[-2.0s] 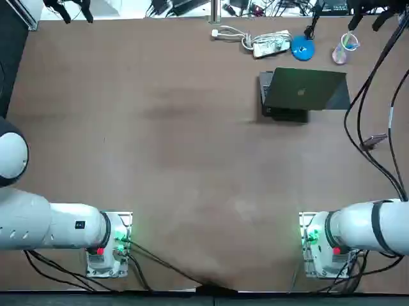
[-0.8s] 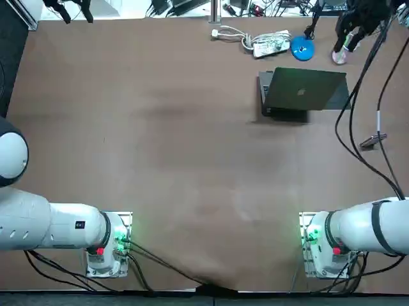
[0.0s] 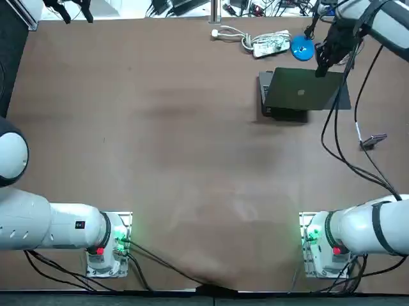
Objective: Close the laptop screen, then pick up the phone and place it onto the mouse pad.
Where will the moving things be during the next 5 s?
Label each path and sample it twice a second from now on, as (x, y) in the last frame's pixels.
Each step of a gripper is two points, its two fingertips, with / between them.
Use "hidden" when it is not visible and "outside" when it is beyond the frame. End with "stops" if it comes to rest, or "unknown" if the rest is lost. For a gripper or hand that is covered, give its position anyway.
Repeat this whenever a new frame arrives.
dark gray laptop: (299, 89) (299, 89) (299, 85) (297, 81) (293, 86) (289, 91) stops
right gripper: (318, 76)/(323, 76) (313, 78)/(318, 78) (310, 72)/(314, 73) (302, 75)/(306, 76) (297, 79)/(301, 80) (293, 82)/(297, 83) (296, 80)/(300, 81) (310, 74)/(314, 74) (327, 71)/(332, 71) (339, 69)/(343, 71) (351, 74)/(354, 76)

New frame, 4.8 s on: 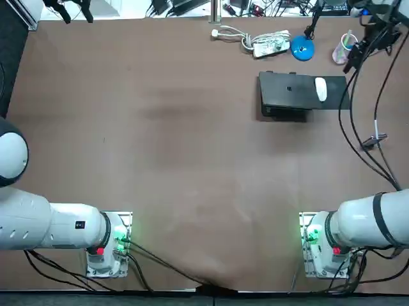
smartphone: (374, 140) (374, 140) (374, 140) (374, 140) (374, 140) (374, 140) (374, 140) (374, 140) (373, 139) (374, 135) (373, 118)
right gripper: (344, 71)/(347, 73) (366, 80)/(369, 82) (377, 96)/(380, 101) (382, 96)/(386, 116) (382, 111)/(386, 131) (380, 119)/(384, 140) (378, 123)/(382, 142) (375, 127)/(380, 143) (373, 131)/(377, 141) (374, 130)/(376, 136) (373, 115)/(376, 120)

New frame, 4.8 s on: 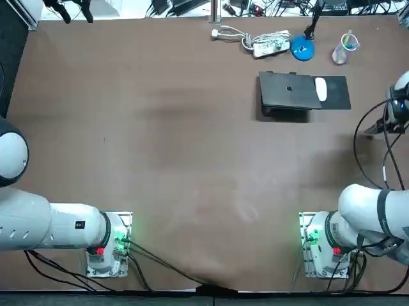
smartphone: (376, 128) (367, 100) (358, 78) (352, 77) (346, 76) (341, 76) stops
right gripper: (376, 124)/(379, 129) (367, 97)/(370, 102) (359, 74)/(361, 80) (352, 74)/(355, 79) (345, 73)/(349, 79) (340, 73)/(343, 79) stops

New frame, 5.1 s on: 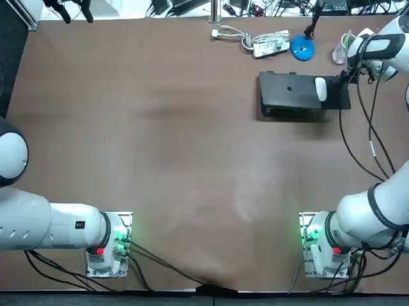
smartphone: (340, 79) (340, 80) (340, 85) (339, 90) stops
right gripper: (339, 76)/(343, 82) (338, 76)/(343, 84) (345, 64)/(348, 76) (352, 52)/(352, 69) (361, 39)/(358, 56) (369, 25)/(363, 41) (367, 15)/(364, 27) (355, 12)/(368, 13) (351, 13)/(371, 10) (354, 19)/(377, 17) (357, 27)/(380, 25)

